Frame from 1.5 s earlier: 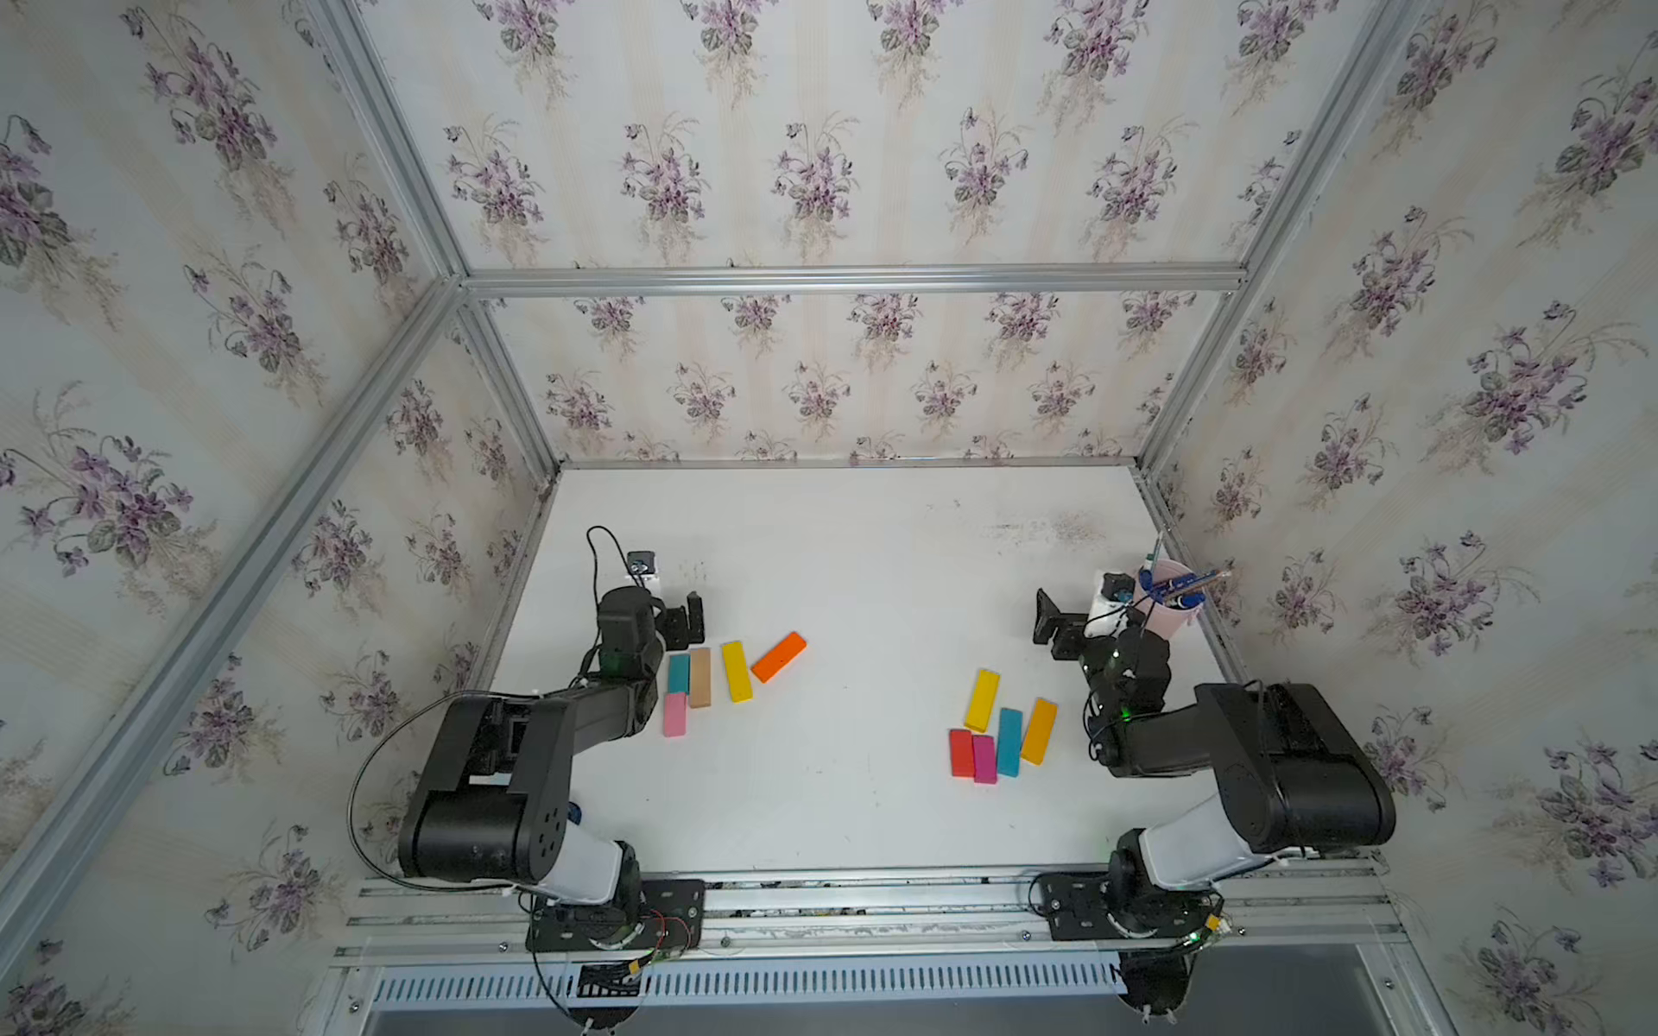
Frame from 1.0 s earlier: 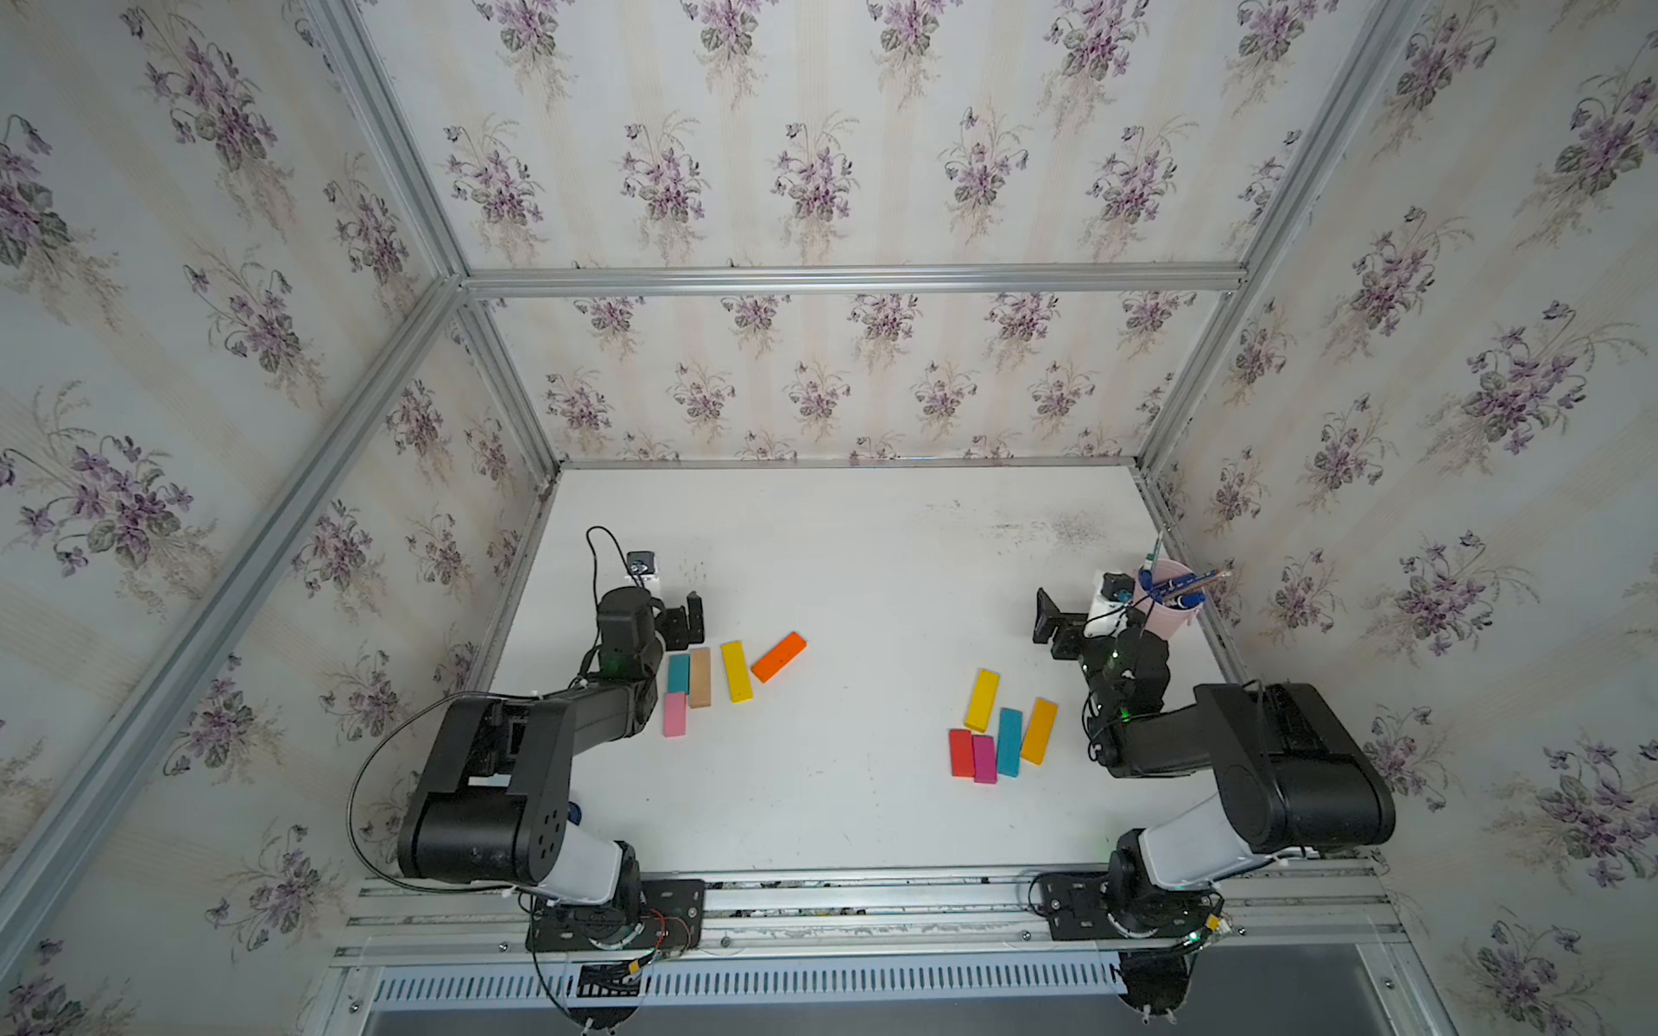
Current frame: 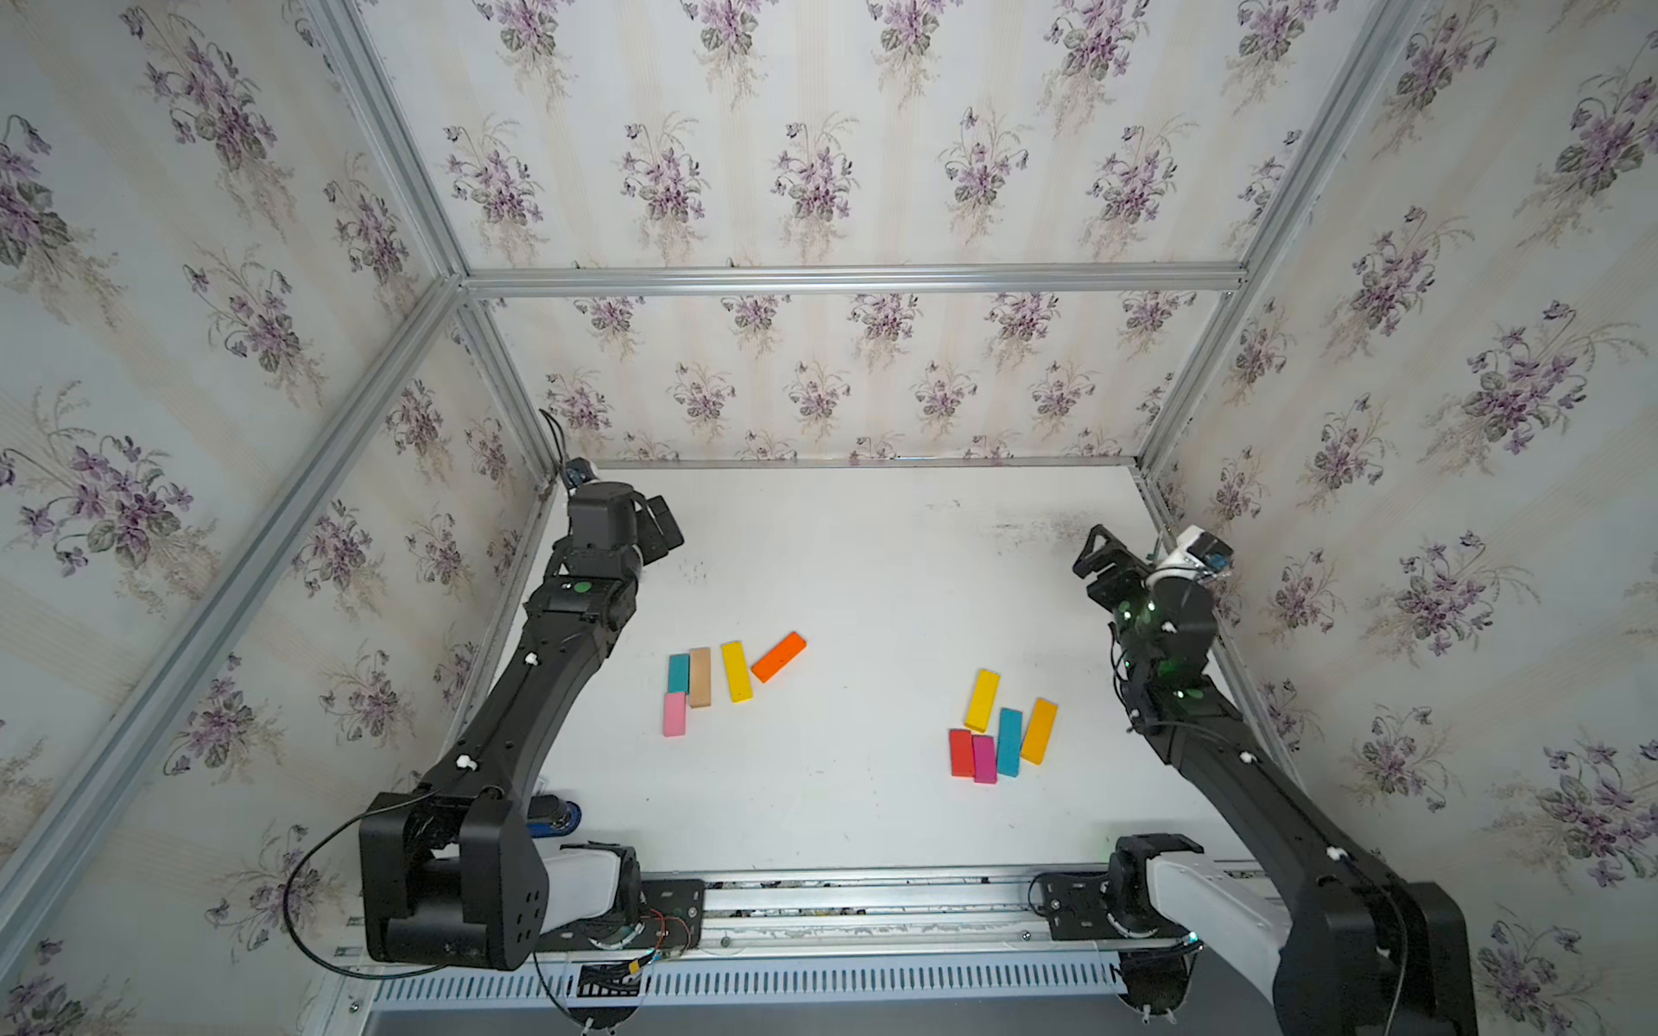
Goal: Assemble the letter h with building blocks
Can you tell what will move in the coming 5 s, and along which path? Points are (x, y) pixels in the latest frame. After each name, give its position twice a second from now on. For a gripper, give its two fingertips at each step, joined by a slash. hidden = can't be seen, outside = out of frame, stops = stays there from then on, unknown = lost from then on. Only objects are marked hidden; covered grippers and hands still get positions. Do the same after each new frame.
robot's left gripper: (592, 533)/(657, 506) (713, 657)/(777, 649) (771, 638)/(816, 641) (763, 658)/(801, 663) (773, 642)/(787, 642) (771, 633)/(788, 632) (754, 631)/(796, 629) (691, 657)/(745, 645) (649, 749)/(692, 724) (654, 737)/(686, 718) (658, 718)/(674, 708)
robot's right gripper: (1096, 527)/(1145, 561) (949, 602)/(1001, 624) (944, 630)/(982, 647) (944, 636)/(977, 652) (946, 642)/(974, 656) (945, 653)/(972, 665) (941, 653)/(971, 666) (937, 650)/(967, 662) (913, 661)/(943, 671) stops

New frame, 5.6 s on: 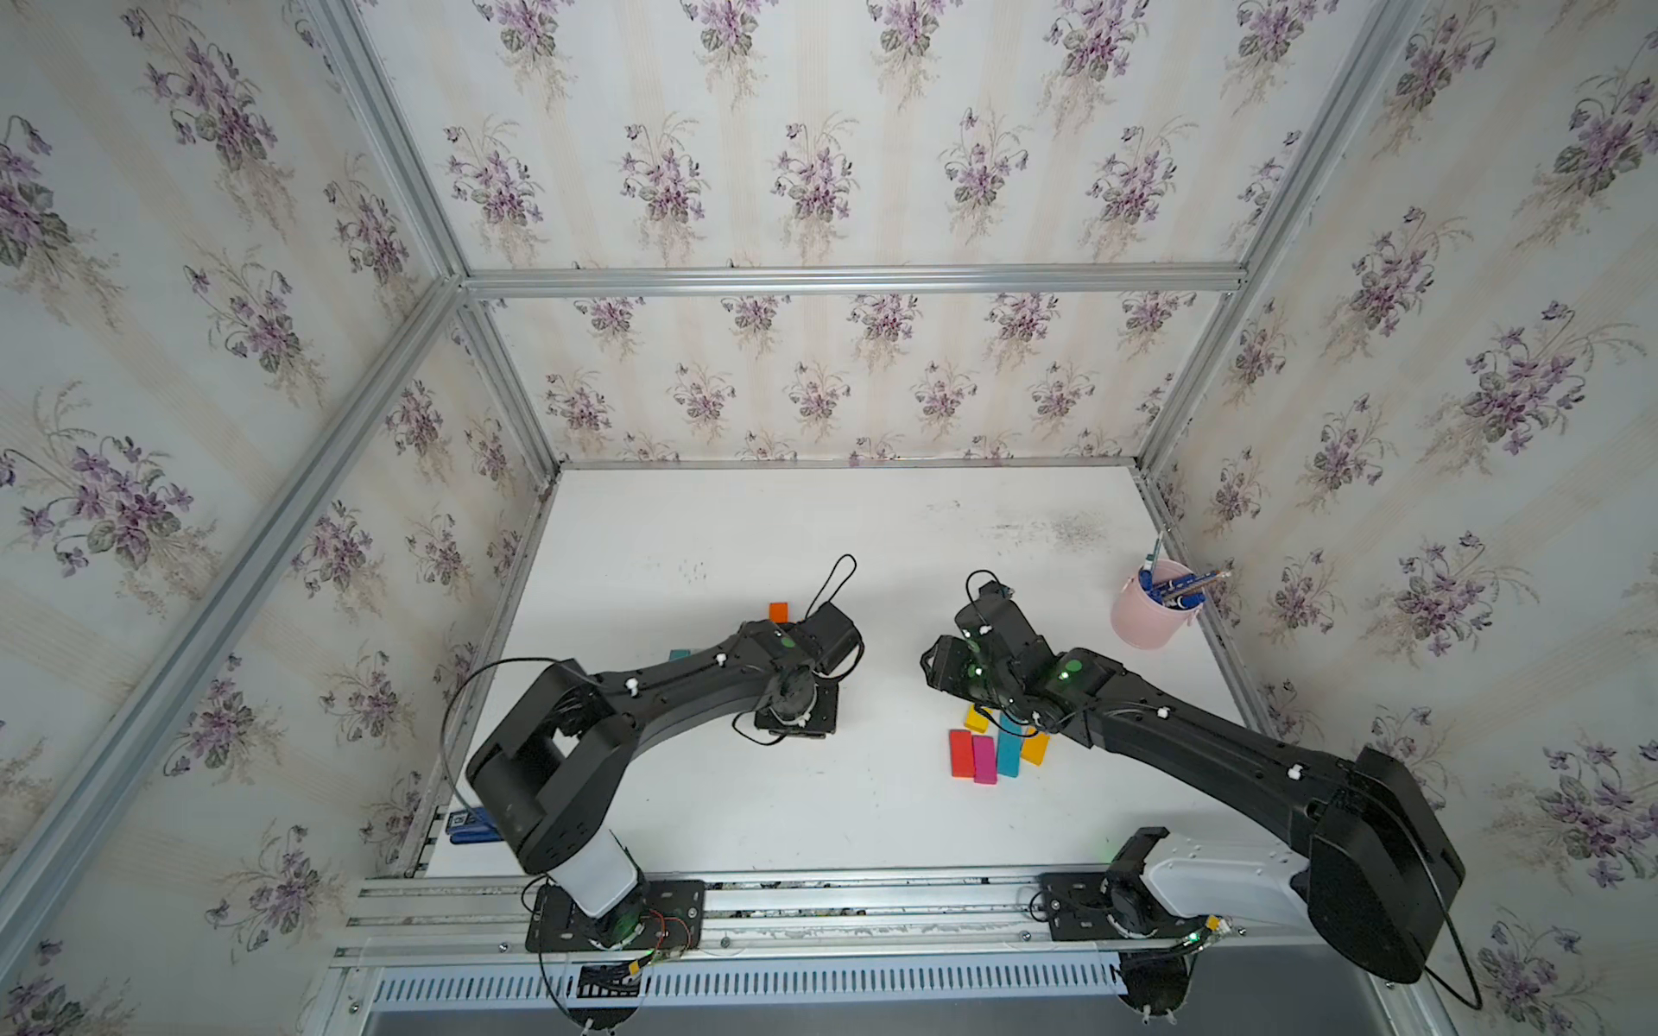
robot's left gripper: (795, 721)/(815, 722) (780, 710)/(833, 712) (668, 695)/(718, 676) (664, 703)/(714, 681) (669, 711)/(717, 688) (668, 724)/(716, 701) (674, 729)/(721, 705) (676, 732)/(722, 709) (673, 731)/(720, 705) stops
robot's right gripper: (923, 658)/(953, 669) (886, 691)/(925, 696) (803, 739)/(837, 734) (746, 732)/(780, 725) (784, 698)/(832, 682) (756, 712)/(802, 697) (759, 713)/(806, 699) (760, 716)/(806, 701) (770, 715)/(801, 706) (766, 683)/(801, 680) (768, 672)/(803, 671)

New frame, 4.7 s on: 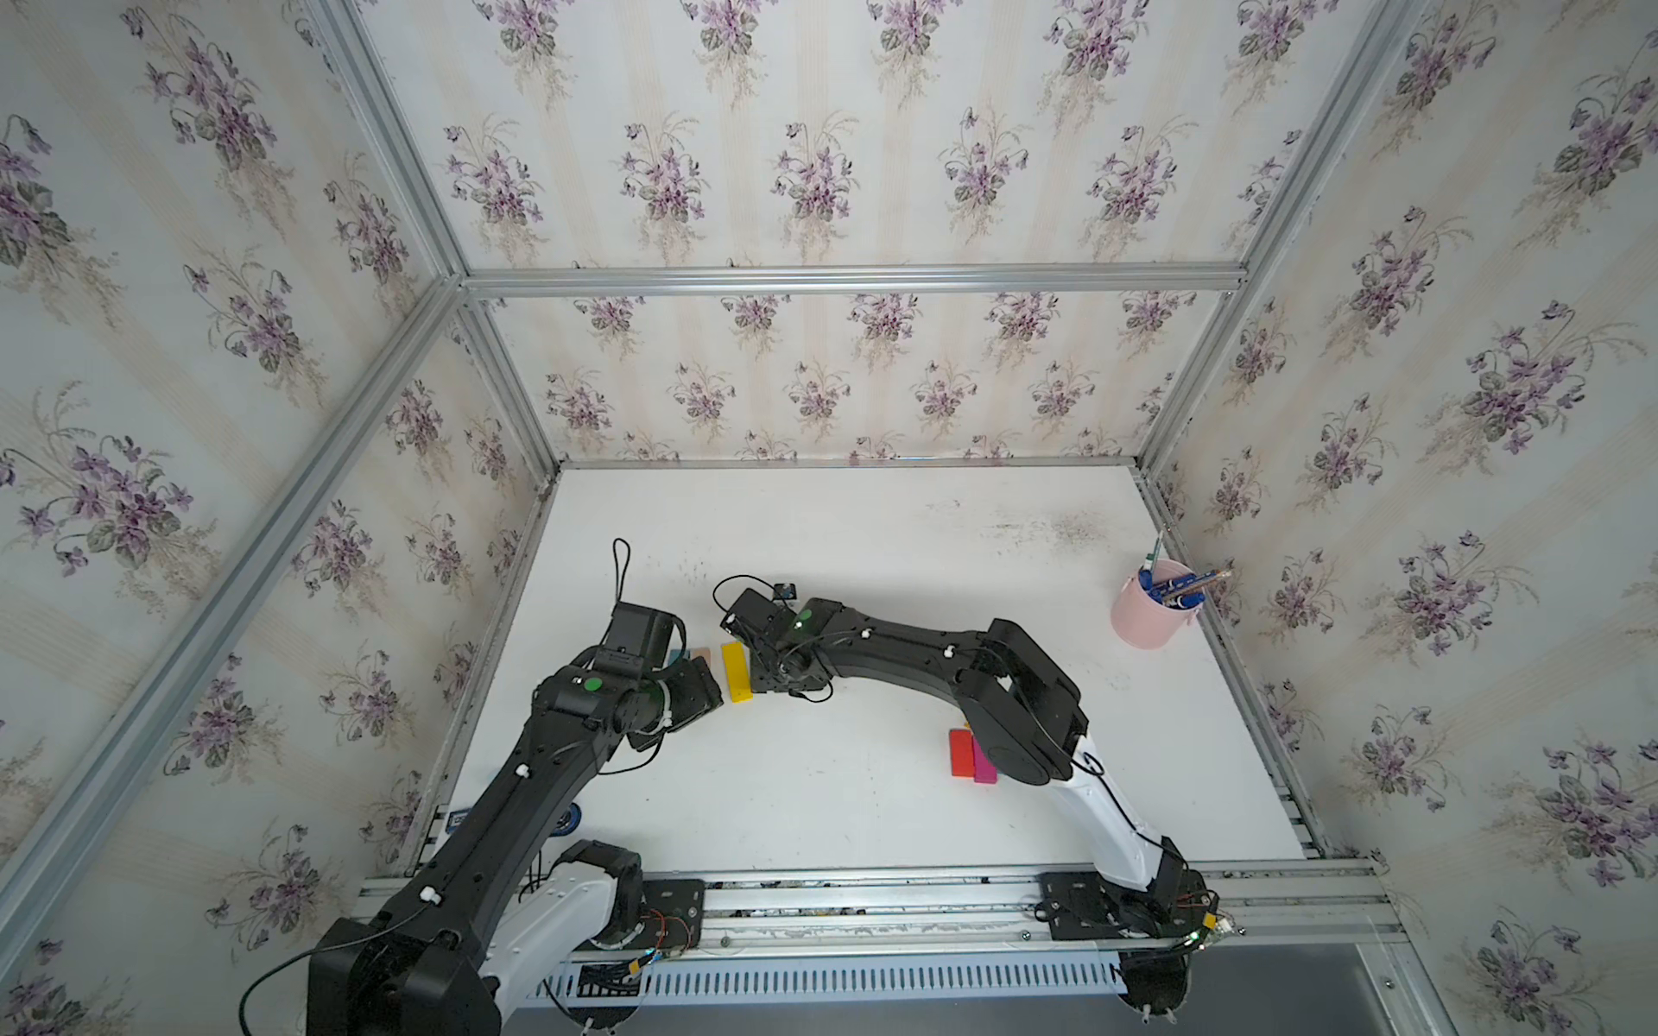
robot's left gripper: (672, 717)/(719, 690) (674, 720)/(720, 694) (674, 722)/(720, 696) (673, 725)/(720, 699) (674, 722)/(720, 696) (674, 722)/(720, 697) (674, 722)/(720, 697) (673, 723)/(720, 698) (671, 732)/(720, 704) (652, 704)/(691, 674) (658, 685)/(686, 659)
robot's right gripper: (763, 677)/(798, 675) (772, 669)/(807, 668) (775, 666)/(810, 666) (775, 668)/(810, 667) (768, 666)/(810, 666) (767, 667)/(809, 667) (764, 671)/(805, 670) (764, 669)/(806, 669) (755, 671)/(811, 667) (779, 664)/(835, 659) (797, 667)/(853, 663)

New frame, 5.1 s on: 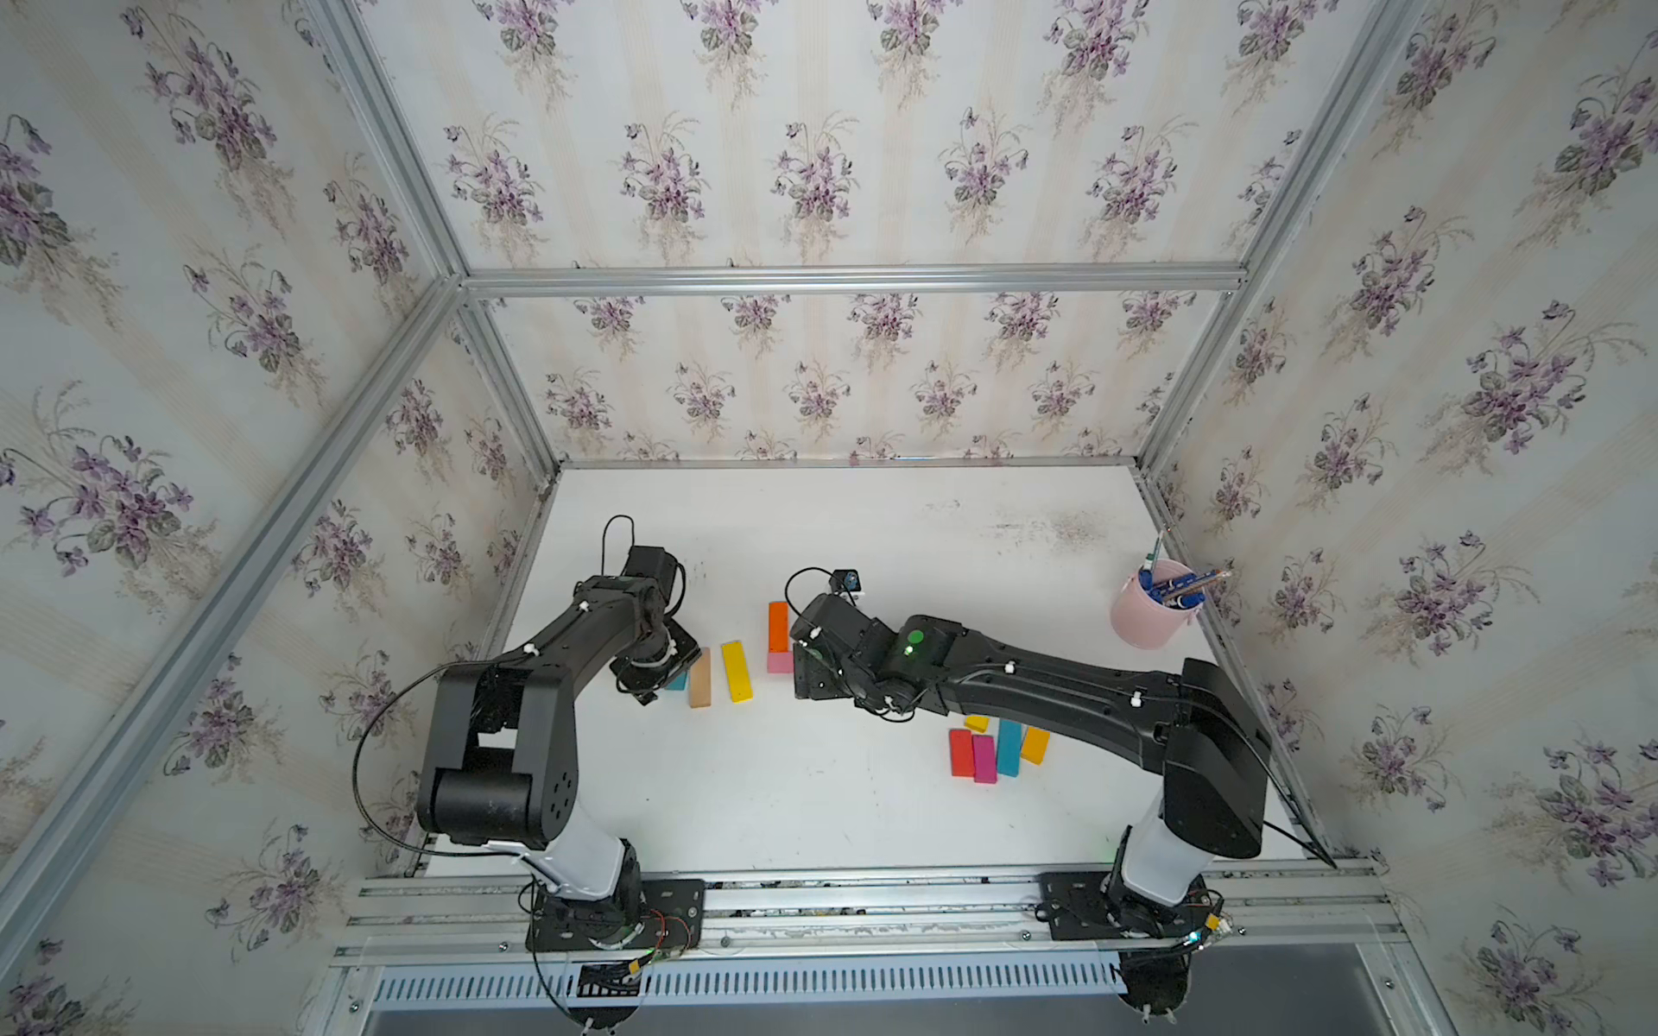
short teal block: (676, 673) hidden (666, 660) (656, 658) (648, 655) hidden (867, 741) (873, 741) hidden hidden hidden
robot's left gripper: (656, 693)/(685, 667) (646, 704)/(682, 675) (643, 676)/(682, 646) (656, 672)/(672, 659) (639, 651)/(656, 639) (774, 673)/(795, 674) (846, 729)/(885, 742) (756, 687)/(814, 689) (665, 710)/(727, 697) (676, 715)/(735, 700) (679, 714)/(737, 698)
robot's right gripper: (798, 666)/(853, 663) (804, 671)/(858, 668) (806, 671)/(861, 668) (807, 667)/(862, 665) (856, 648)/(908, 654) (933, 635)/(984, 650) (941, 668)/(992, 684) (869, 711)/(924, 701) (847, 759)/(897, 725) (872, 761)/(922, 732) (854, 717)/(905, 701)

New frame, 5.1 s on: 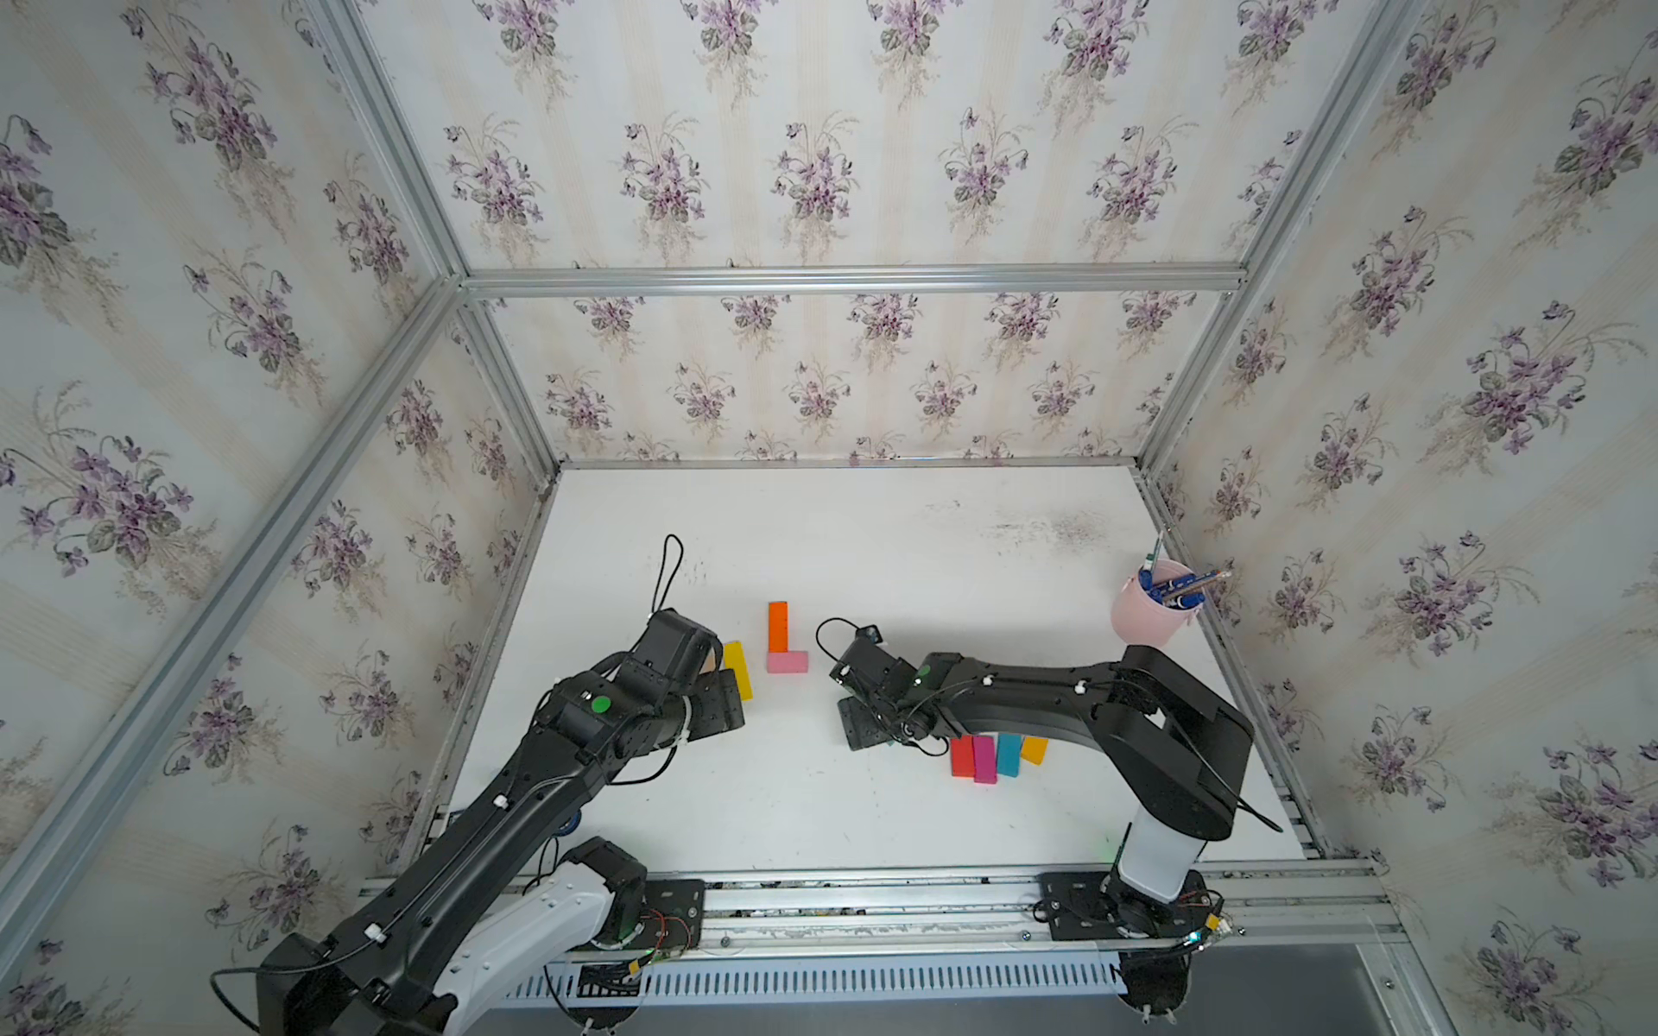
robot's right gripper: (851, 724)/(901, 708) (824, 737)/(876, 731) (836, 746)/(890, 724) (835, 741)/(883, 710) (836, 735)/(877, 711) (841, 733)/(874, 718) (834, 673)/(869, 671) (815, 658)/(858, 659) (824, 646)/(874, 655) (815, 654)/(860, 664) (809, 658)/(852, 669)

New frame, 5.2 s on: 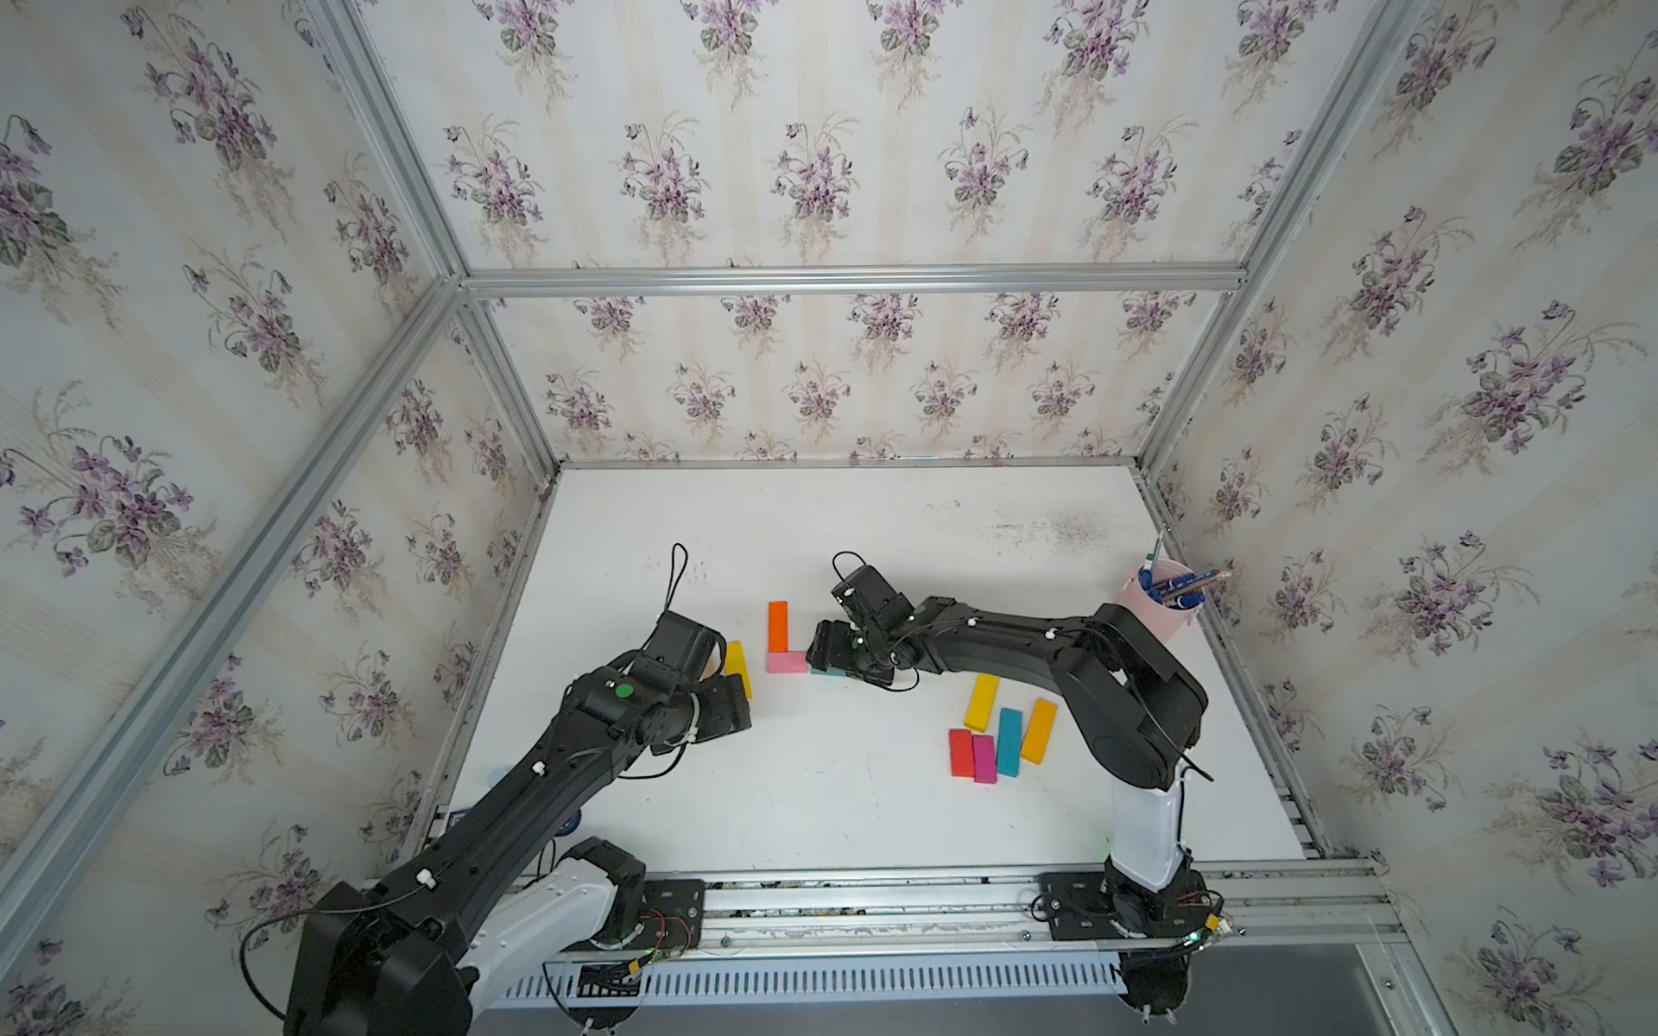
robot's right gripper: (809, 657)/(851, 668) (807, 651)/(849, 662) (805, 646)/(847, 658) (812, 641)/(854, 652) (832, 686)/(882, 688) (825, 669)/(873, 670) (823, 627)/(873, 631) (824, 627)/(871, 625) (820, 638)/(866, 631) stops

